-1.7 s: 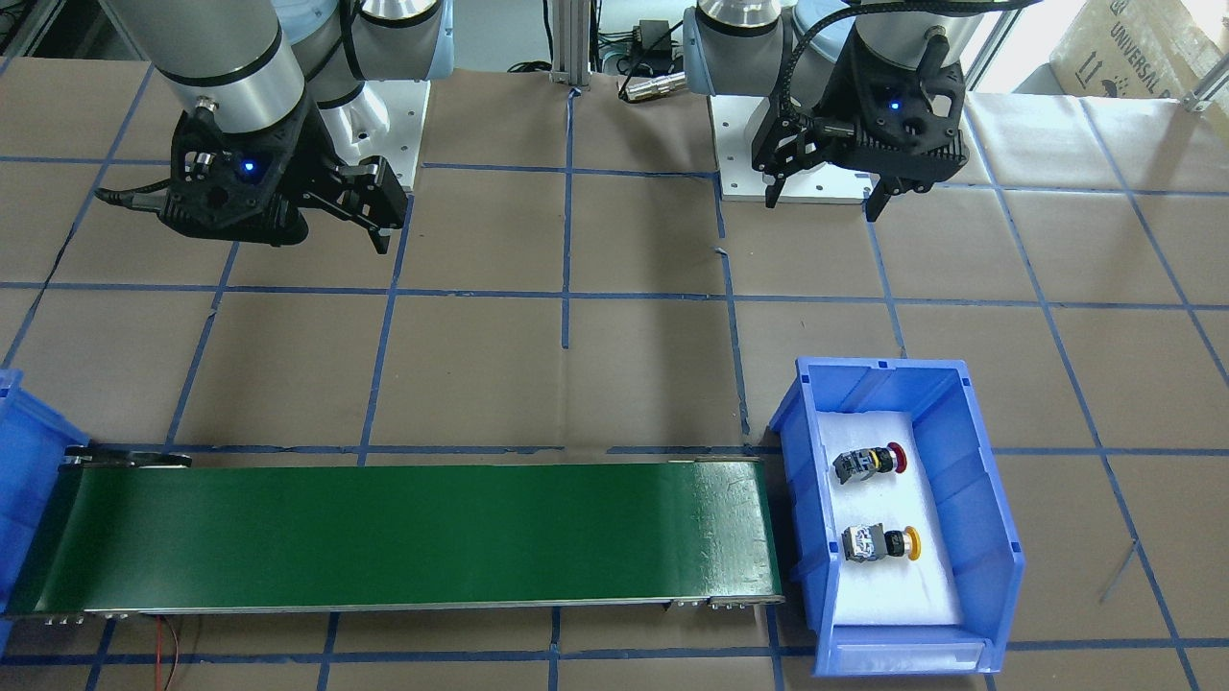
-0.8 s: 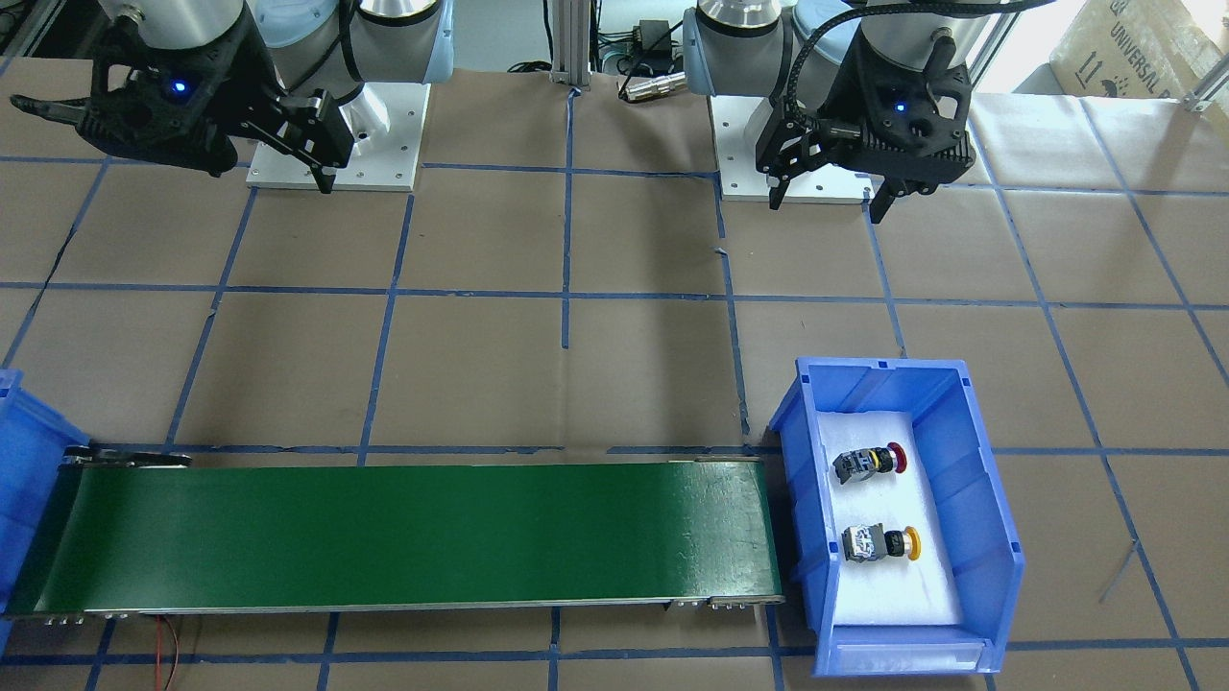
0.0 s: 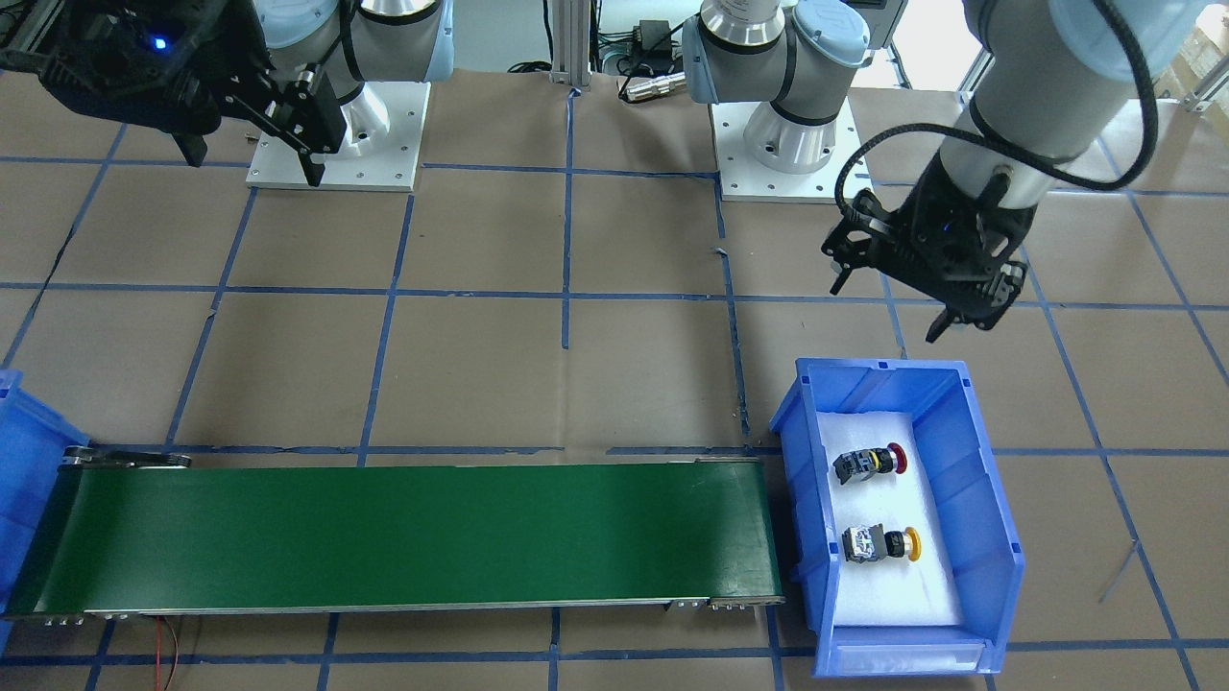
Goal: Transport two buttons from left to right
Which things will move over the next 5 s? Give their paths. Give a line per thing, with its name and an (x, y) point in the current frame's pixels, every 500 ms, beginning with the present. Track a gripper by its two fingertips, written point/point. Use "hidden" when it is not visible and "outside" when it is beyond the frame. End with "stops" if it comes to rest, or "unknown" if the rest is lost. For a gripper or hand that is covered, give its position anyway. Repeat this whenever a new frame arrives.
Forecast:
red-capped push button: (870, 463) (870, 463) (870, 463) (870, 463) (868, 458) (862, 444) (857, 430) (853, 420) hidden hidden hidden
robot's left gripper: (931, 394)/(855, 335) (935, 483)/(888, 410) (897, 504)/(864, 434) (872, 493)/(846, 431) (868, 480)/(854, 448) (900, 476)/(880, 455) (907, 438)/(878, 422) (812, 443)/(782, 436) (687, 537)/(657, 532) (632, 529)/(603, 528) (615, 516)/(586, 515)
robot's right gripper: (332, 217)/(227, 202) (344, 260)/(242, 246) (354, 292)/(255, 279) (352, 329)/(255, 315) (377, 344)/(282, 333) (385, 341)/(290, 333) (374, 339)/(278, 330) (376, 332)/(280, 323) (366, 334)/(269, 326) (360, 347)/(262, 339) (358, 349)/(261, 340)

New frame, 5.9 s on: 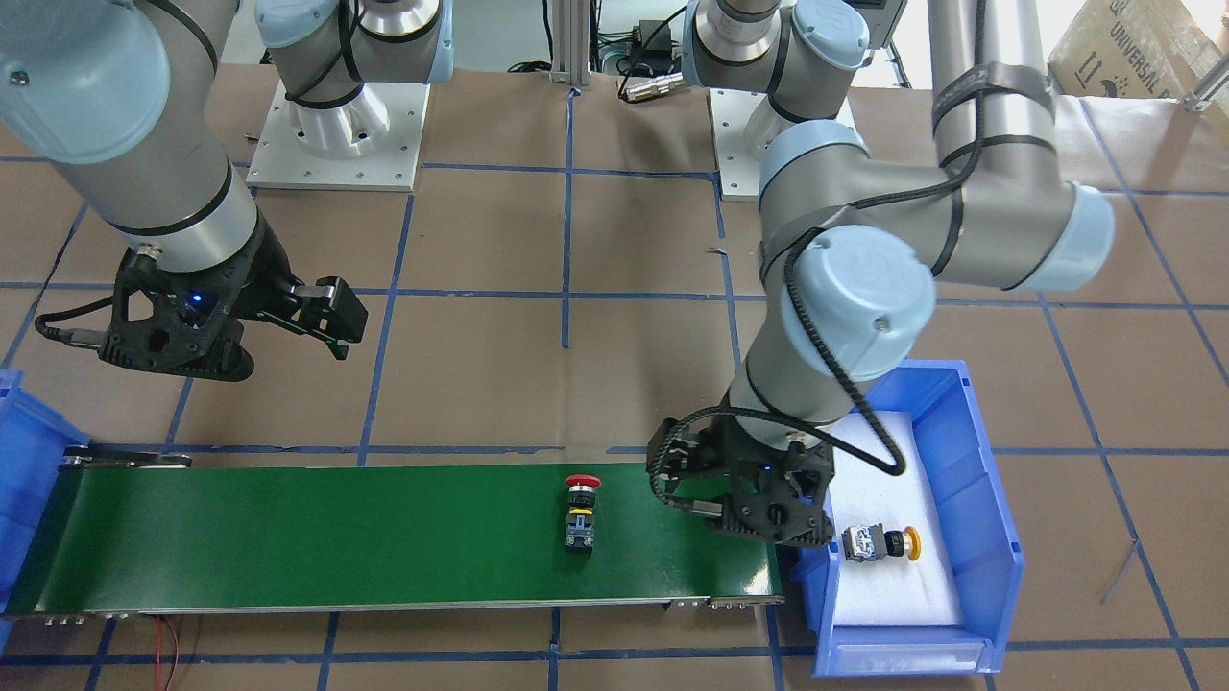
red-capped push button: (580, 513) (571, 514) (558, 514) (544, 514) (531, 514) (520, 514) (508, 514) (496, 515) (483, 515) (470, 516) (460, 516)
robot's left gripper: (767, 498)/(679, 482) (889, 515)/(807, 469) (950, 529)/(884, 465) (947, 549)/(893, 480) (938, 569)/(897, 496) (921, 584)/(889, 509) (891, 572)/(872, 521) (879, 545)/(866, 511) (920, 469)/(893, 437) (819, 468)/(783, 452) (690, 517)/(655, 515)
robot's right gripper: (343, 352)/(244, 340) (343, 374)/(244, 363) (333, 424)/(235, 415) (325, 477)/(229, 470) (352, 492)/(258, 488) (364, 490)/(274, 487) (360, 488)/(270, 485) (350, 472)/(258, 468) (347, 465)/(252, 463) (359, 460)/(265, 459) (363, 456)/(271, 456)

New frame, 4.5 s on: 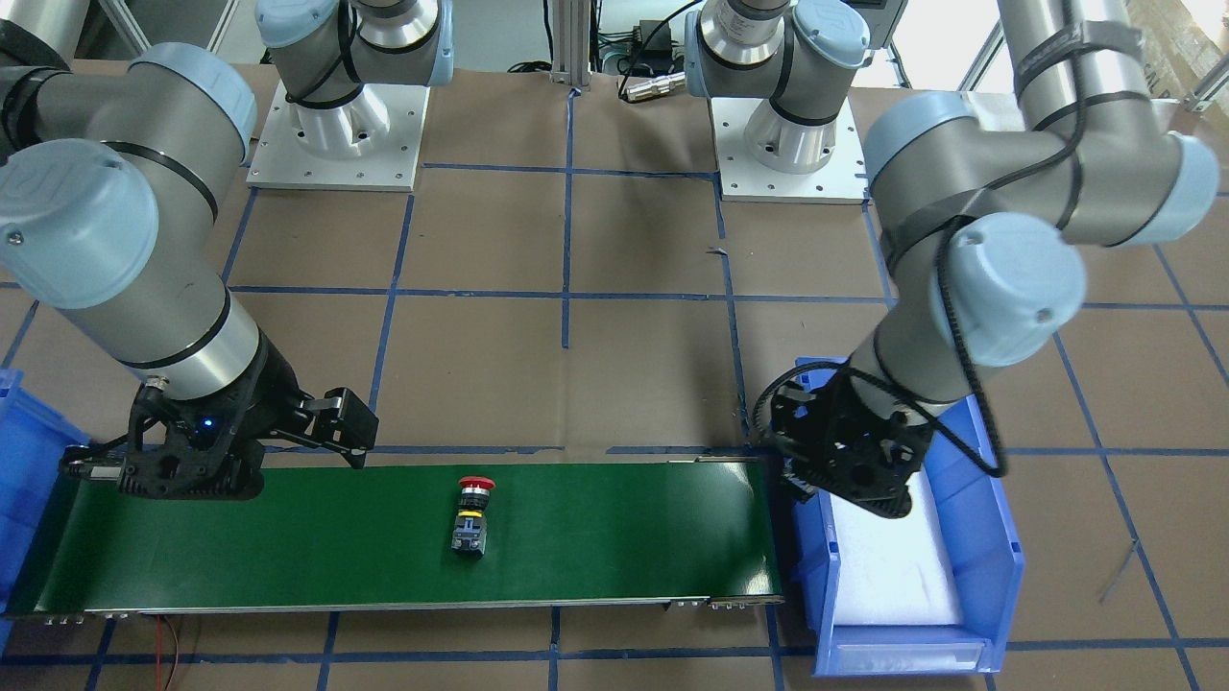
red-capped push button: (470, 516) (460, 516) (449, 516) (438, 516) (427, 516) (414, 517) (402, 517) (391, 515) (352, 511) (304, 507) (278, 505)
yellow-capped push button: hidden hidden hidden hidden (649, 520) (640, 521) (629, 522) (618, 522) (606, 522) (594, 522) (583, 522)
robot's left gripper: (827, 467)/(791, 450) (692, 517)/(656, 514) (678, 516)/(643, 517) (704, 486)/(632, 486) (776, 322)/(680, 316) (814, 219)/(721, 209) (836, 220)/(745, 210) stops
robot's right gripper: (358, 460)/(264, 460) (363, 456)/(271, 456) (365, 455)/(272, 455) (361, 458)/(266, 459) (359, 490)/(265, 495) (378, 527)/(292, 526) (403, 547)/(321, 545) (407, 545)/(327, 542) (407, 545)/(334, 543) (342, 538)/(311, 537) (186, 558)/(147, 559)

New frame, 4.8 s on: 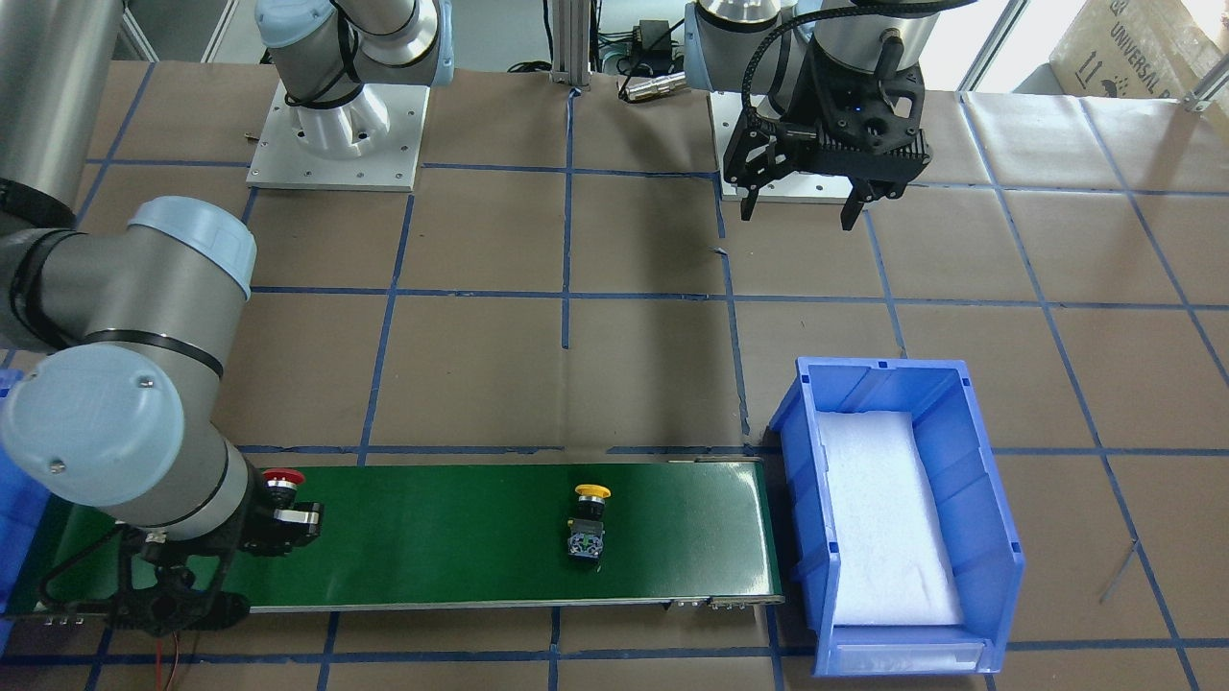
yellow-capped push button: (588, 522) (578, 522) (568, 522) (558, 522) (542, 523) (527, 524) (515, 524) (502, 524) (490, 524) (479, 524) (467, 525)
robot's right gripper: (283, 543)/(249, 542) (39, 565)/outside outside outside outside outside outside outside (221, 531)/(120, 550) (351, 542)/(260, 551) (398, 552)/(311, 555)

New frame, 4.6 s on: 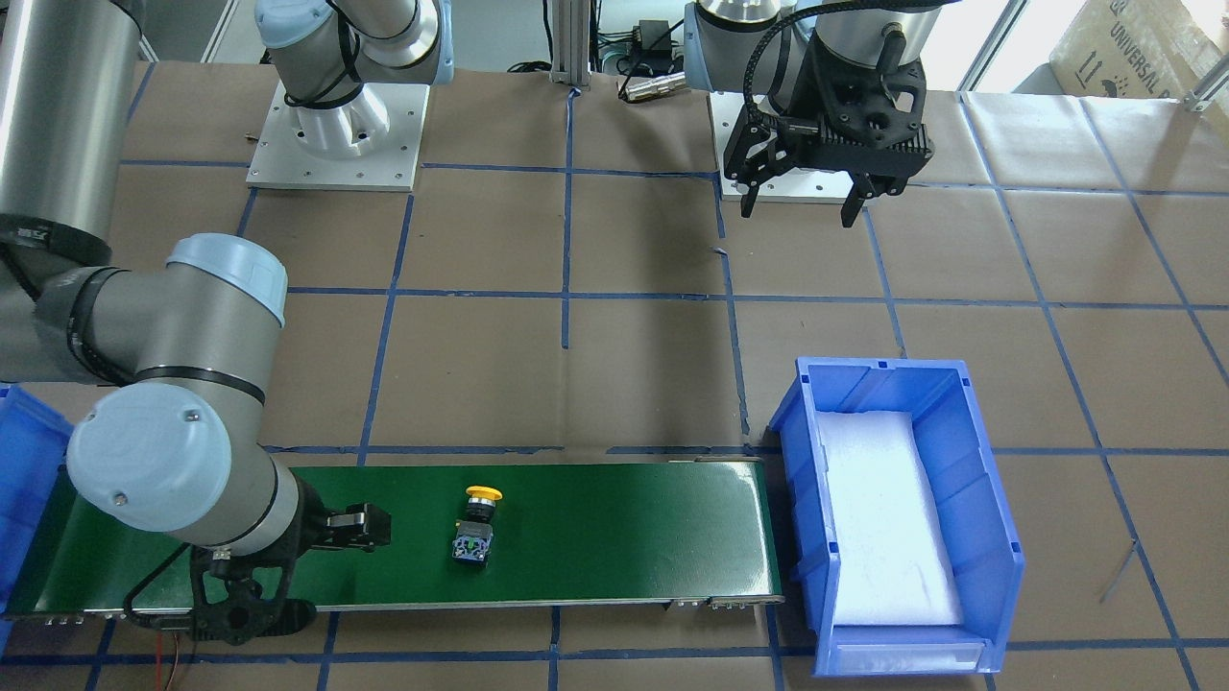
yellow-capped push button: (476, 524) (464, 525) (452, 526) (440, 526) (429, 526) (419, 526) (406, 526) (393, 526) (384, 524) (361, 526) (336, 528)
robot's right gripper: (367, 543)/(278, 549) (403, 554)/(316, 556) (422, 554)/(336, 553) (421, 555)/(336, 553) (406, 561)/(321, 559) (397, 563)/(312, 559) (401, 562)/(316, 558) (405, 559)/(323, 555) (400, 556)/(337, 554) (374, 561)/(337, 559) (278, 585)/(234, 585)

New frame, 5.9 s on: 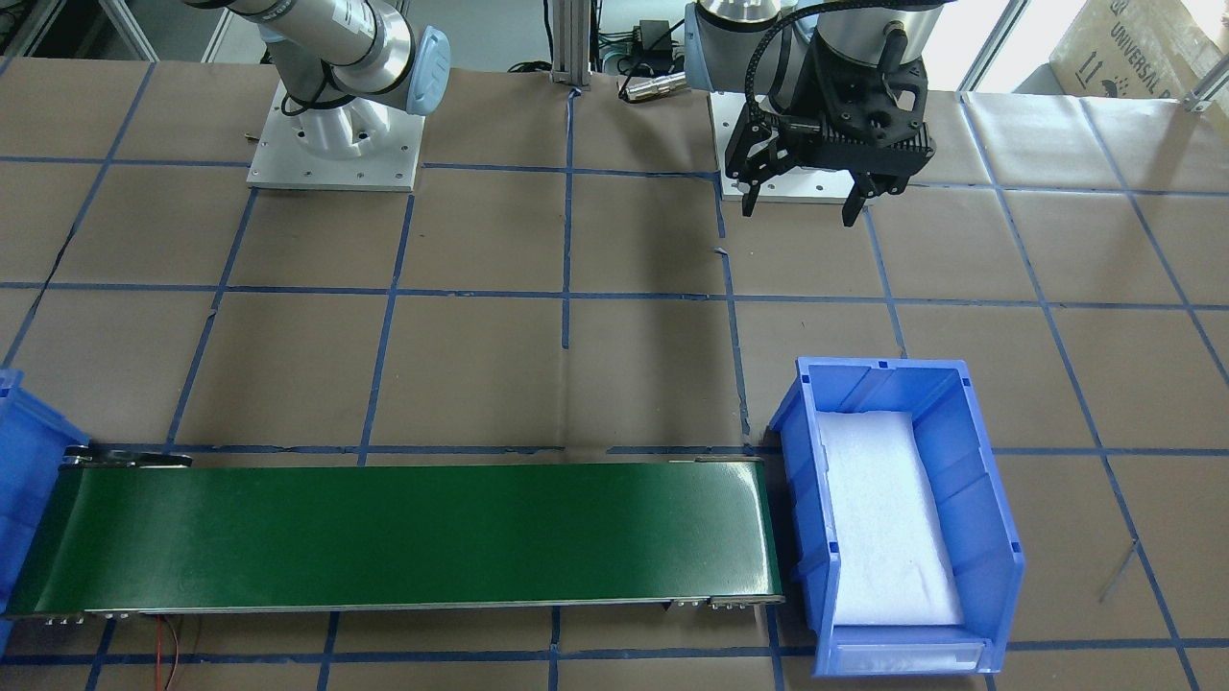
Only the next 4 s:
robot's right gripper: outside outside outside outside outside outside outside (277, 462)/(168, 476) (395, 304)/(292, 310)

